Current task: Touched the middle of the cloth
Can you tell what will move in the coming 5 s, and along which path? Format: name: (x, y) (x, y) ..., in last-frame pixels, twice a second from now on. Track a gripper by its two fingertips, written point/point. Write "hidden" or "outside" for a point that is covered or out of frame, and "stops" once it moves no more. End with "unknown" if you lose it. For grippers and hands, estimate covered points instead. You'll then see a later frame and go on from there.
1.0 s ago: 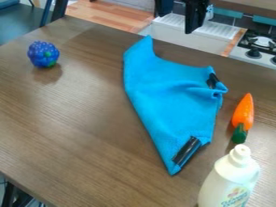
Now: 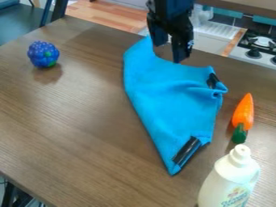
blue cloth: (173, 101) (173, 101) (173, 101) (170, 102) (158, 101) (144, 100) (130, 99) (144, 94) (167, 89) (170, 90) (151, 101)
black robot gripper: (159, 45)/(178, 62) (154, 73)/(172, 92) (149, 84)/(164, 105) (142, 92)/(157, 112) (130, 94)/(145, 114) (117, 94)/(132, 114) (104, 93)/(118, 114) (121, 89)/(136, 109) (146, 84)/(163, 104) (148, 84)/(165, 105) (124, 91)/(138, 115)

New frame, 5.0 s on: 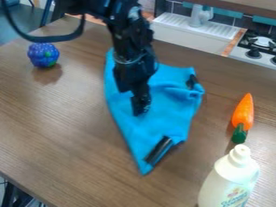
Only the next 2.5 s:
blue cloth: (151, 101) (117, 101) (109, 100) (121, 93) (148, 89) (167, 88)
black robot gripper: (124, 91)/(138, 115) (88, 91)/(102, 115) (82, 91)/(95, 113) (97, 86)/(112, 107) (131, 84)/(146, 102) (156, 80)/(171, 98)

